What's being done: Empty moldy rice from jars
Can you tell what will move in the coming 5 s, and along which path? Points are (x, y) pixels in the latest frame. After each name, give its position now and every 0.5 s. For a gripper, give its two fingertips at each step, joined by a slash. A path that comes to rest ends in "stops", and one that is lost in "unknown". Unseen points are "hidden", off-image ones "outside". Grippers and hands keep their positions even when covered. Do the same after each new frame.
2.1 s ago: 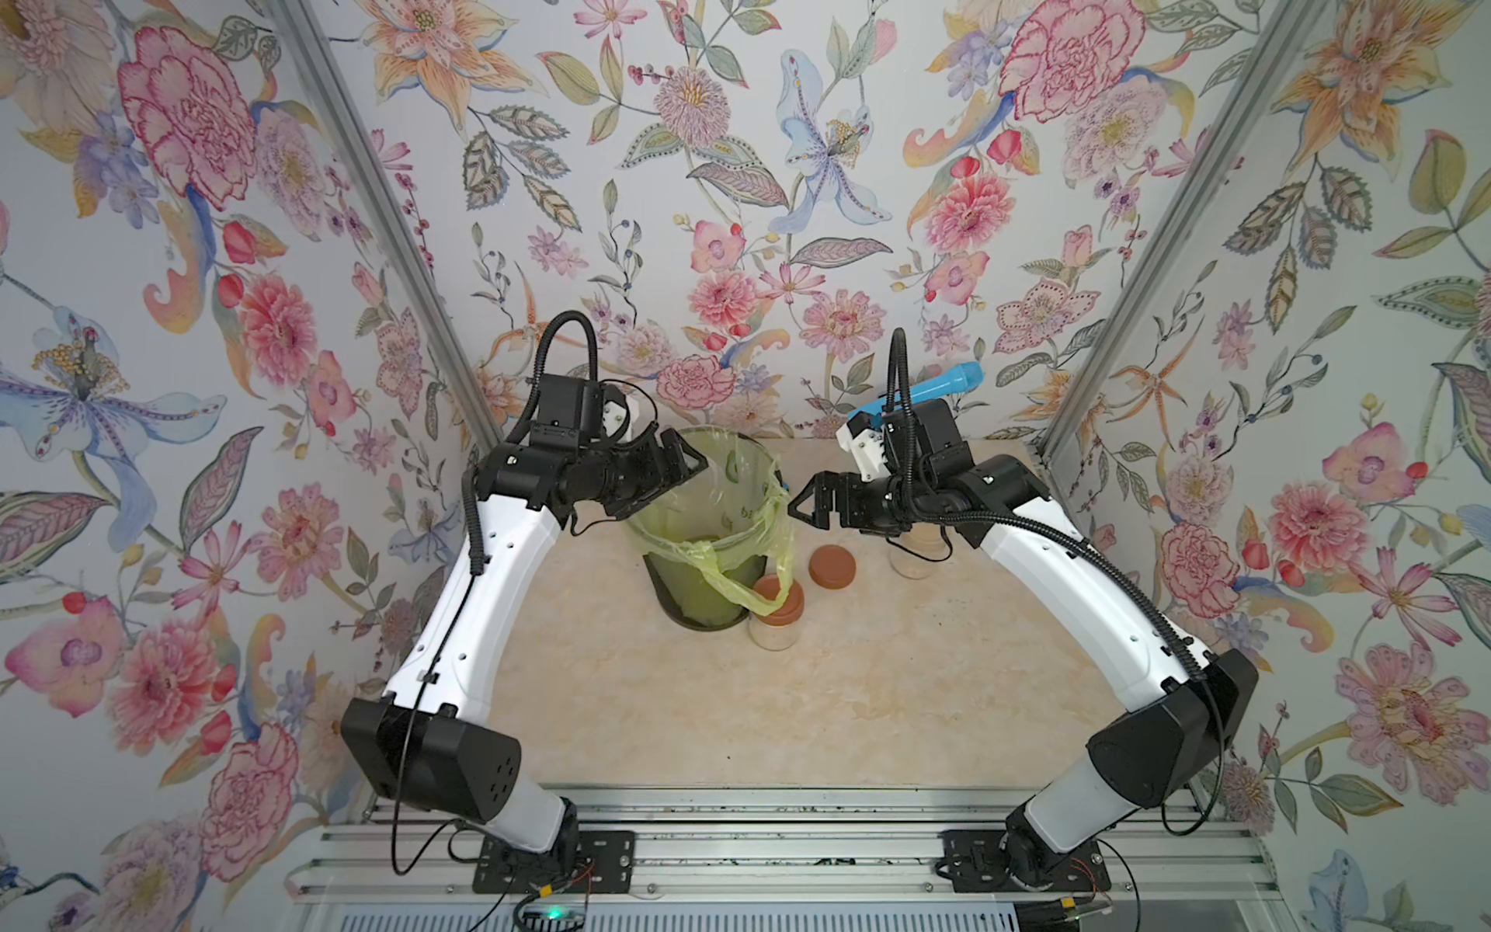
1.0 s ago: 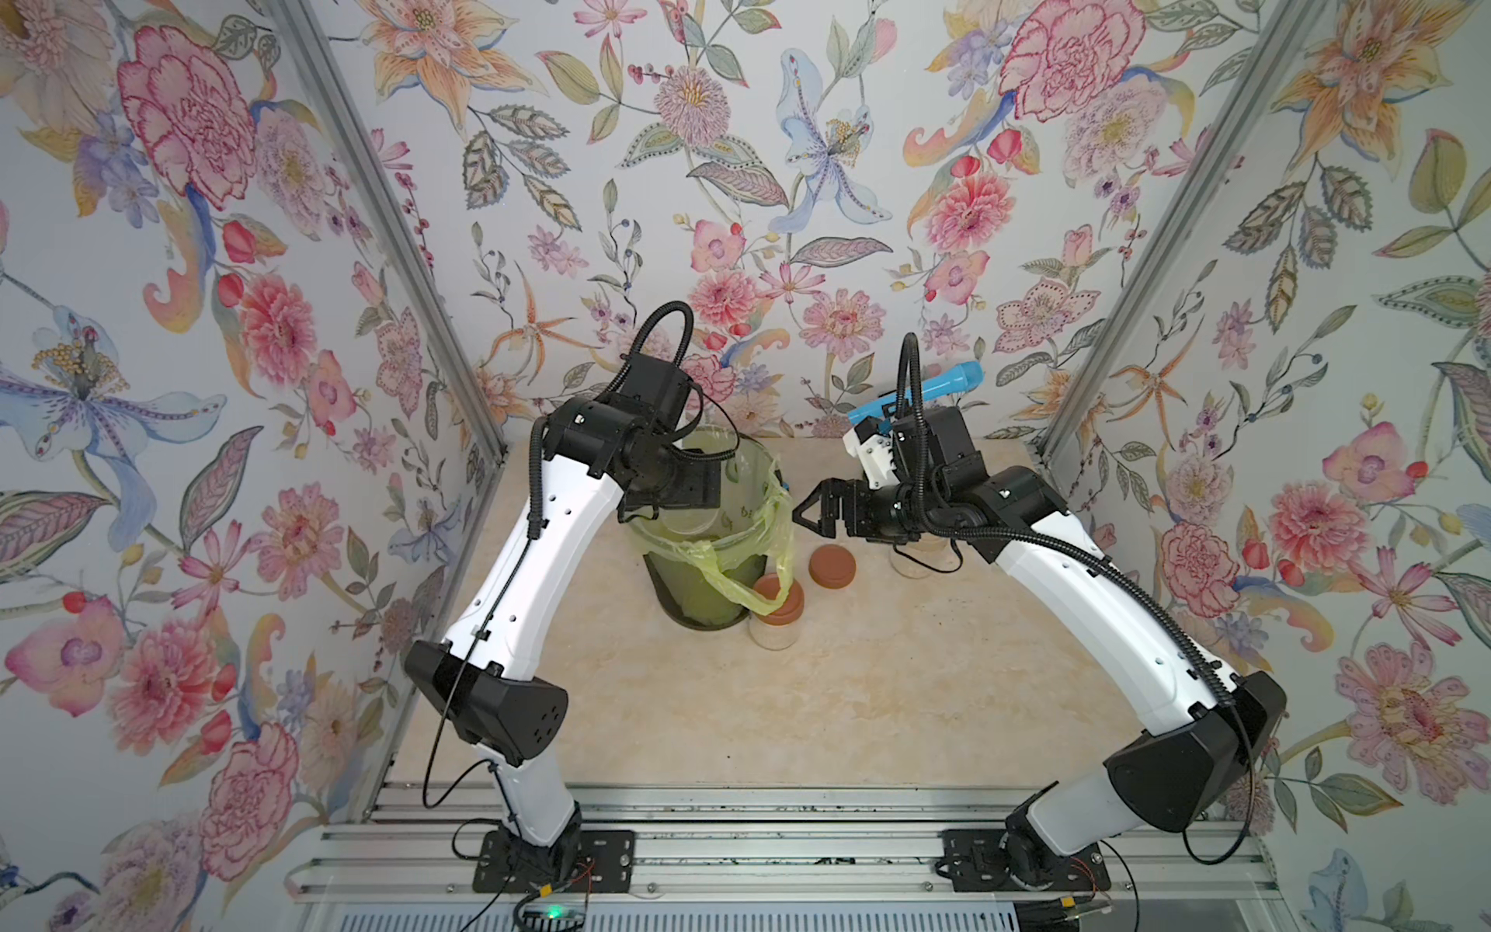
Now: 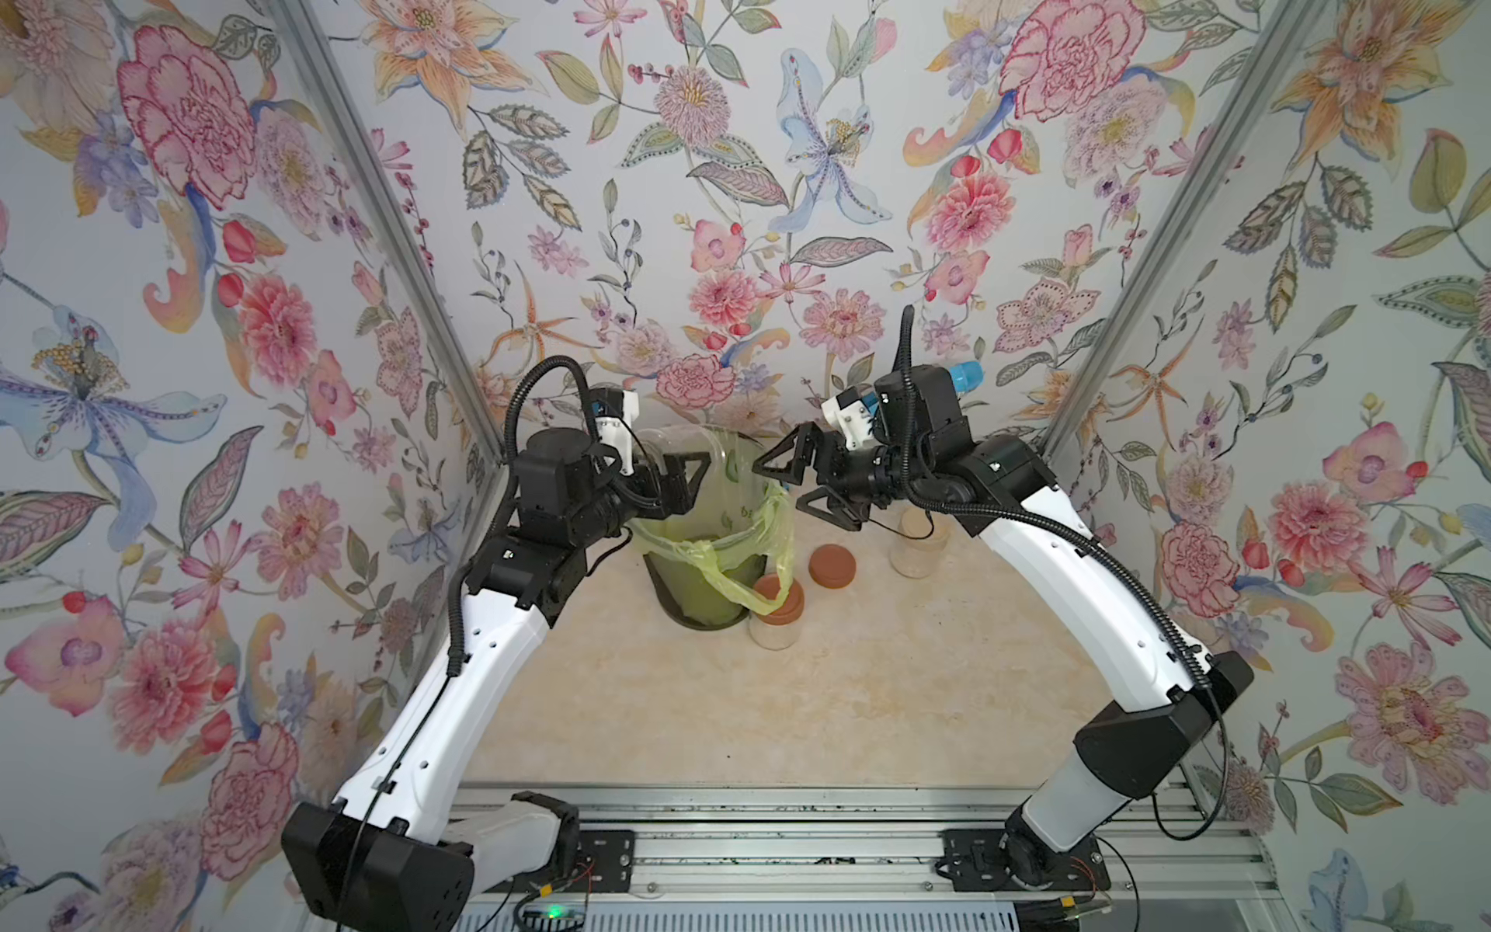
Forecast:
empty clear glass jar: (680, 468) (680, 468) (676, 464) (685, 473) (692, 475) (700, 478) (707, 480) (715, 482) (763, 505) (810, 527) (840, 569)
robot's left gripper: (657, 456)/(706, 457) (661, 451)/(710, 469) (650, 444)/(703, 467) (663, 455)/(717, 476) (671, 458)/(727, 479) (682, 462)/(738, 484) (667, 461)/(733, 486) (652, 458)/(721, 485) (643, 473)/(713, 500) (626, 513)/(696, 537) (618, 565)/(684, 586)
robot's right gripper: (755, 467)/(796, 504) (746, 444)/(781, 496) (715, 440)/(746, 497) (687, 433)/(713, 492) (680, 432)/(704, 492) (678, 440)/(700, 493) (676, 446)/(700, 494) (693, 426)/(717, 472) (715, 433)/(747, 467) (785, 459)/(825, 480) (810, 531)/(861, 537)

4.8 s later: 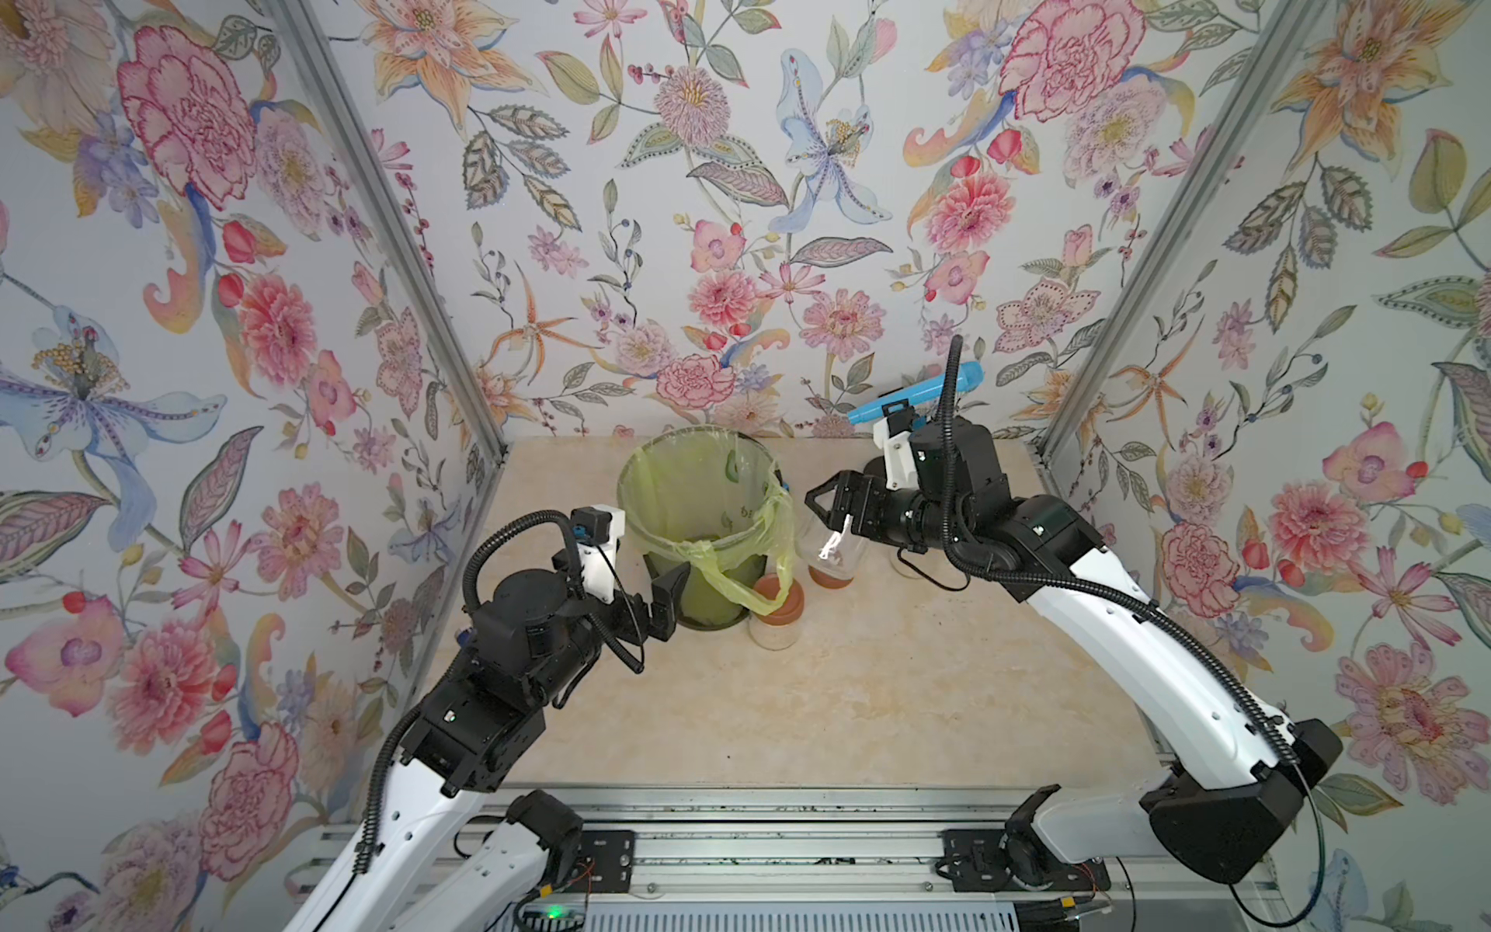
empty clear glass jar: (839, 541) (843, 610) (855, 673) hidden hidden hidden hidden (897, 683) stops
robot's left gripper: (622, 544)/(689, 567) (614, 590)/(678, 607) (622, 614)/(682, 629) (631, 619)/(688, 629) (641, 612)/(697, 622) (646, 616)/(701, 625) (648, 616)/(704, 625) (654, 597)/(712, 611) (673, 541)/(733, 565) (693, 481)/(754, 514) (720, 449)/(779, 481)
robot's right gripper: (808, 498)/(855, 512) (810, 576)/(867, 574) (820, 640)/(877, 631) (822, 673)/(878, 662) (842, 663)/(897, 662) (886, 658)/(947, 667) (897, 653)/(963, 661) (894, 632)/(960, 635) (885, 580)/(951, 584) (889, 542)/(952, 551) (897, 526)/(957, 539)

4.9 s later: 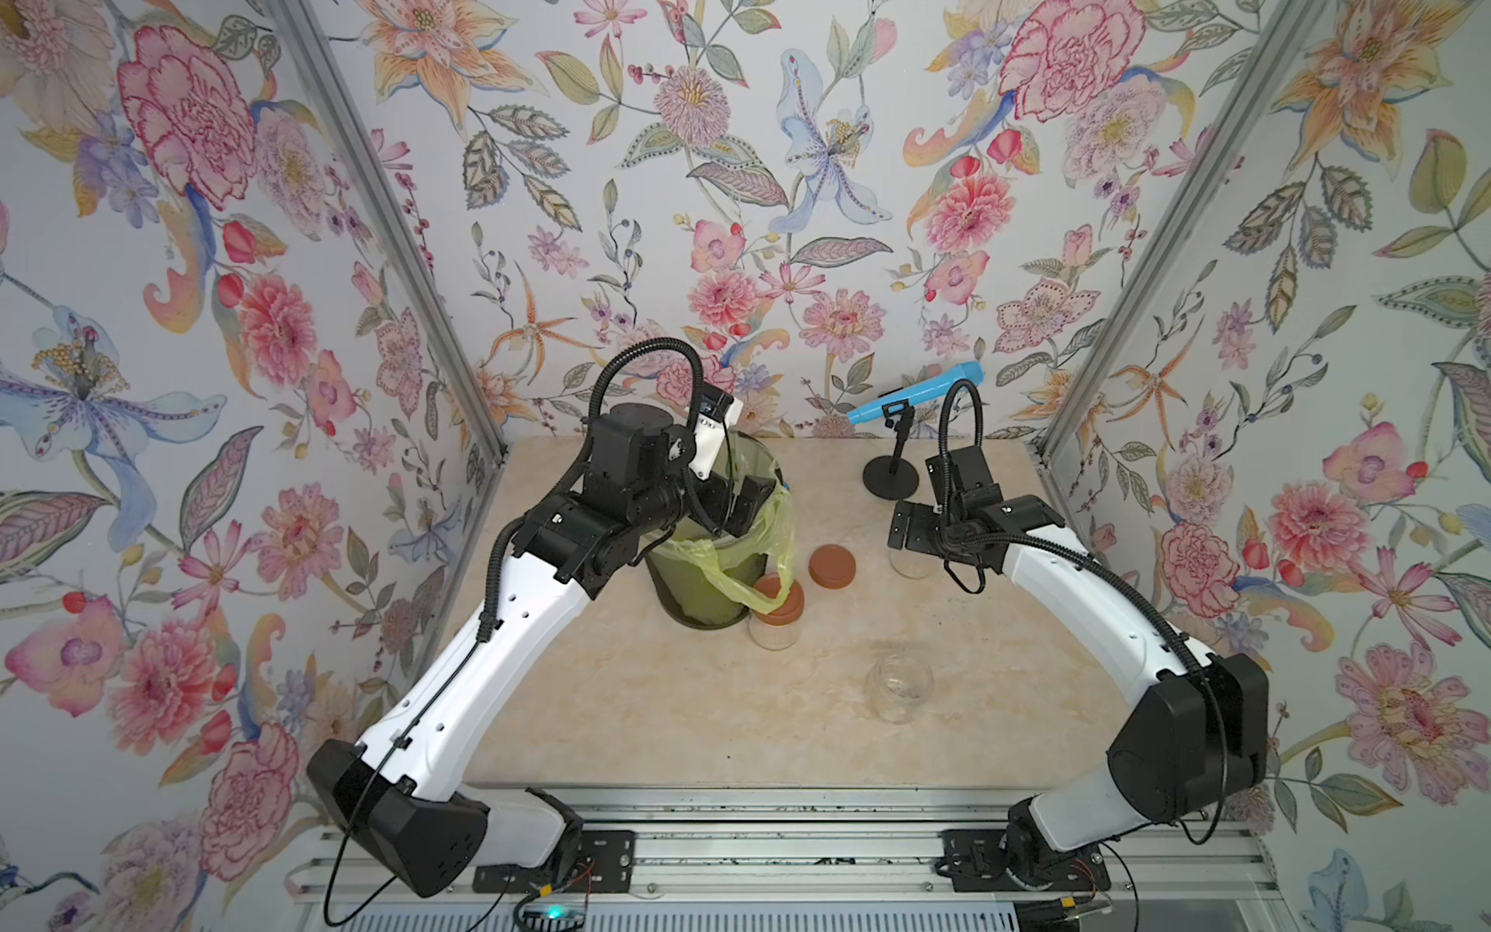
glass jar with rice: (918, 543) (918, 543) (916, 541) (915, 541) (910, 541) (905, 539) (890, 534) (874, 534) (846, 544) (816, 562) (797, 575)
robot's left gripper: (715, 451)/(774, 485) (759, 452)/(817, 482) (785, 461)/(844, 488) (777, 467)/(834, 499) (767, 473)/(825, 503) (744, 464)/(806, 496) (731, 487)/(790, 527) (716, 517)/(772, 562) (699, 542)/(750, 601) (705, 561)/(747, 632) (728, 548)/(765, 622)
robot's right gripper: (896, 529)/(957, 543) (896, 515)/(955, 529) (891, 524)/(948, 535) (892, 537)/(946, 547) (890, 535)/(938, 543) (881, 538)/(930, 543) (864, 528)/(916, 531) (852, 531)/(907, 529) (830, 530)/(889, 528) (793, 554)/(851, 549) (779, 556)/(832, 556)

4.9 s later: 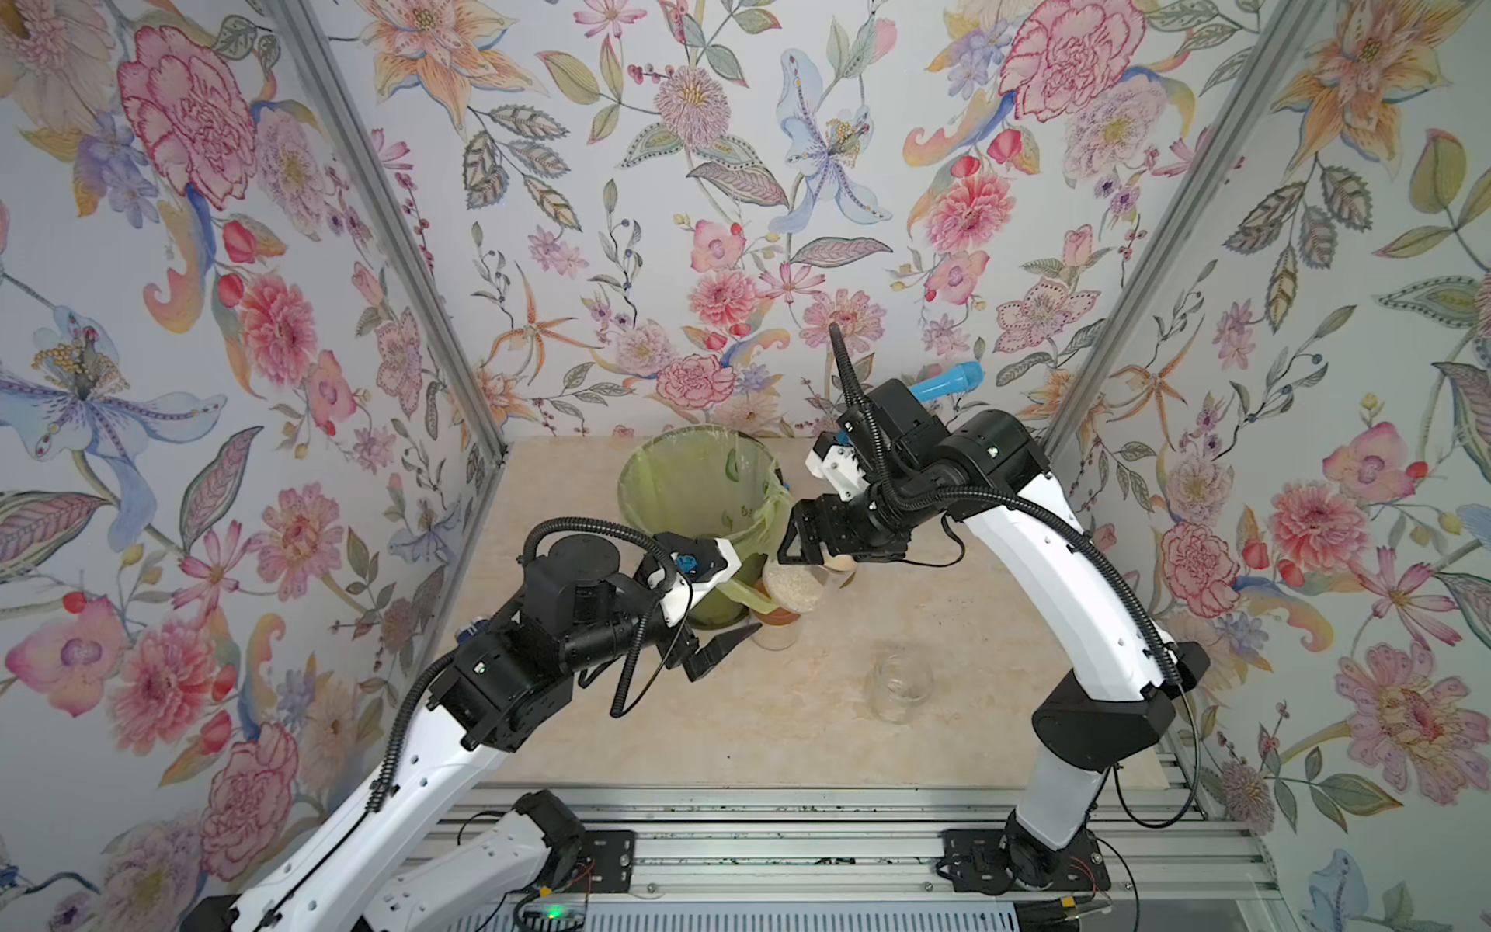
glass jar with rice: (799, 576) (790, 574) (782, 572) (771, 568) (753, 556) (743, 537) (739, 521) stops
beige jar lid: hidden hidden hidden hidden (769, 520) (765, 499) (759, 480) stops
robot's left gripper: (721, 551)/(759, 626) (750, 537)/(785, 610) (768, 533)/(800, 605) (770, 530)/(799, 591) (762, 524)/(793, 583) (741, 509)/(777, 564) (725, 493)/(769, 538) stops
robot's right gripper: (781, 558)/(836, 557) (778, 557)/(829, 559) (762, 558)/(812, 556) (752, 554)/(801, 552) (744, 550)/(798, 549) (758, 542)/(811, 545) (756, 526)/(811, 533) (754, 495)/(807, 507) (741, 486)/(797, 496) (736, 470)/(791, 481) (728, 468)/(777, 477)

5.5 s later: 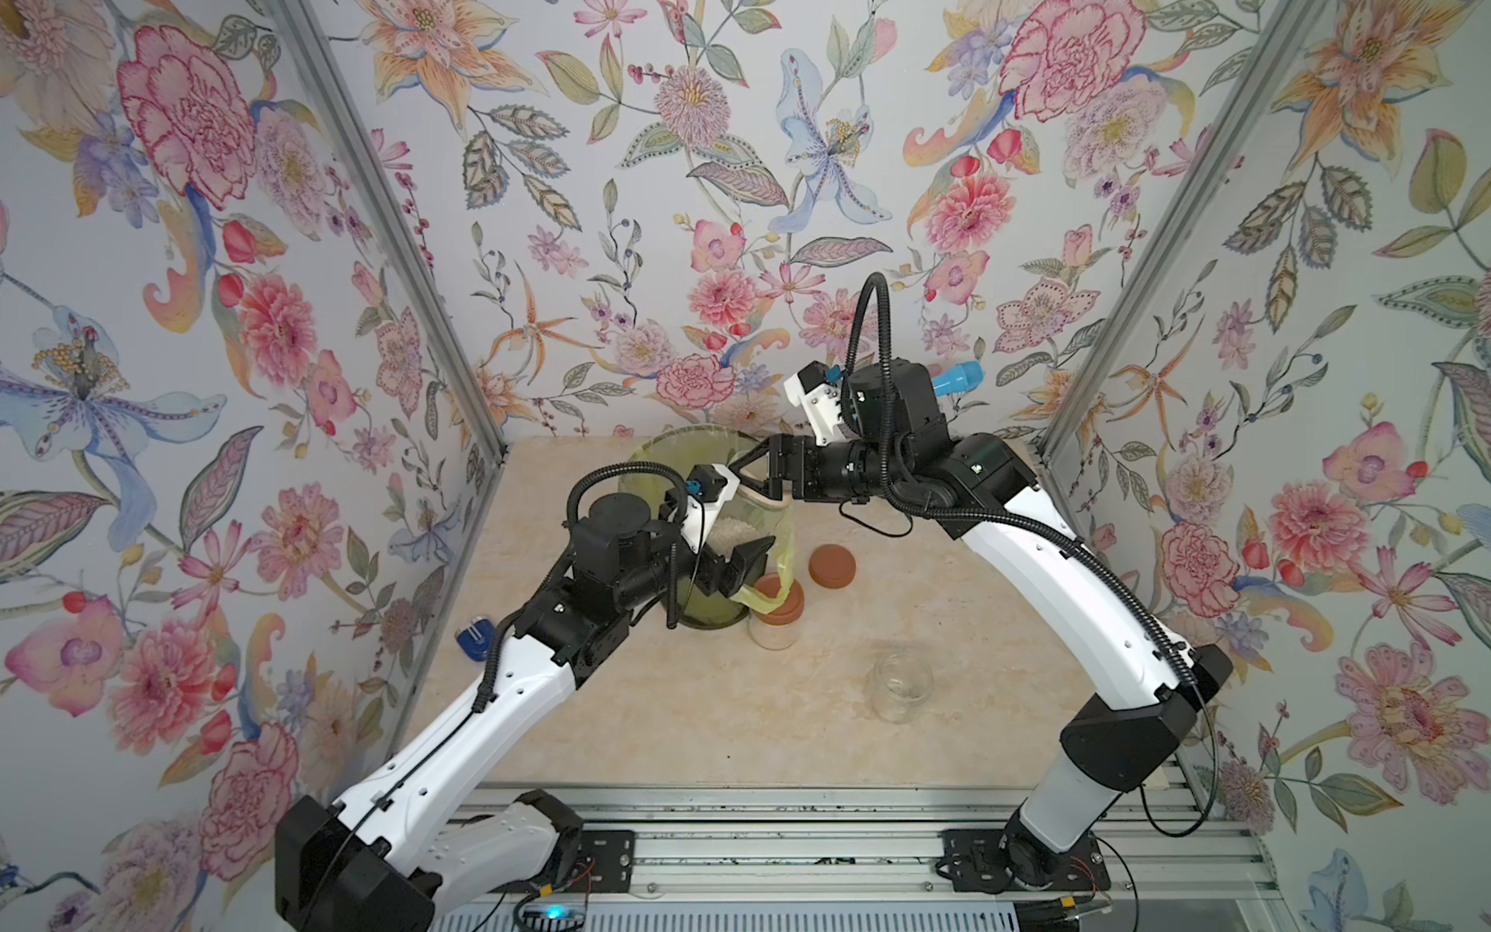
glass jar with rice: (738, 517) (744, 525) (747, 525) (746, 521) (744, 516) (740, 510) (736, 507) (726, 503) (721, 499) stops
beige jar lid: (757, 475) (767, 487) (782, 478) (807, 466) (847, 484) (874, 519) (897, 547) (916, 565) stops
robot's left gripper: (728, 496)/(772, 538) (736, 513)/(776, 556) (738, 512)/(777, 555) (734, 506)/(773, 551) (731, 505)/(770, 549) (729, 498)/(769, 543) (721, 497)/(764, 540) (707, 493)/(753, 534) (696, 489)/(743, 527) stops
robot's right gripper: (732, 471)/(773, 476) (744, 492)/(773, 487) (757, 482)/(779, 476) (786, 460)/(810, 460) (829, 481)/(860, 487) (857, 514)/(895, 522) (878, 544)/(918, 556) (898, 560)/(941, 572) (899, 560)/(951, 574) (891, 543)/(945, 555) (853, 512)/(908, 520)

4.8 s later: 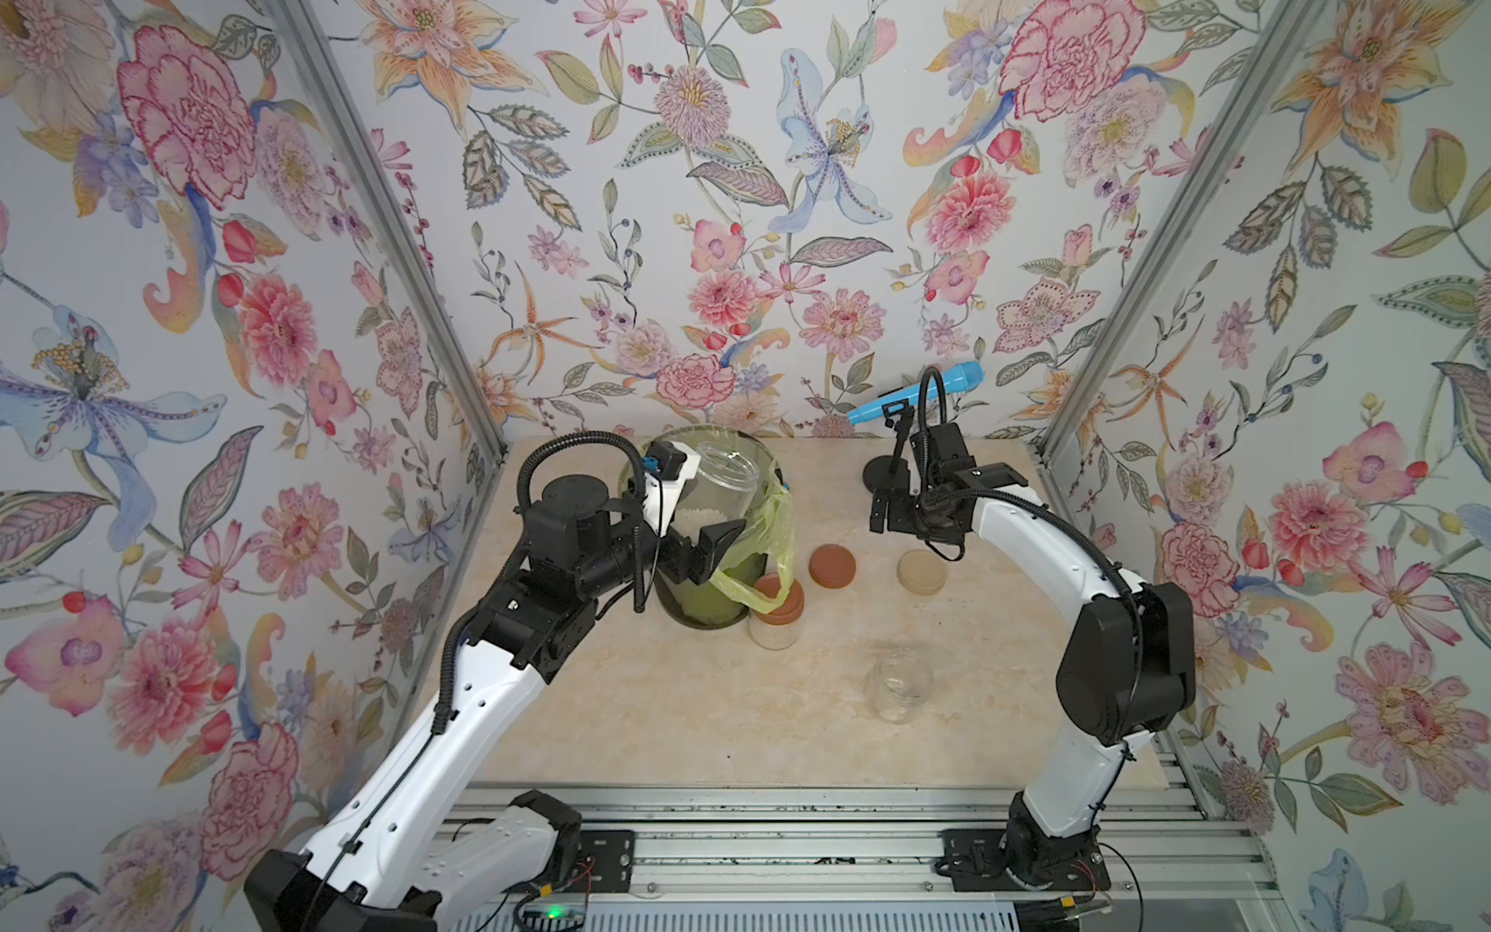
robot's left gripper: (695, 484)/(742, 522) (690, 482)/(738, 515) (683, 483)/(734, 509) (674, 480)/(725, 500) (685, 481)/(733, 504) (685, 487)/(731, 520) (684, 489)/(729, 523) (678, 471)/(725, 507) (684, 456)/(732, 494) (685, 462)/(732, 499) (680, 472)/(726, 510)
robot's right gripper: (872, 521)/(927, 530) (835, 487)/(887, 495) (792, 459)/(836, 470) (739, 452)/(779, 462) (694, 469)/(734, 476) (687, 473)/(719, 482) (686, 476)/(716, 484) (685, 457)/(710, 469) (697, 441)/(715, 463) (696, 447)/(718, 472) (680, 464)/(708, 483)

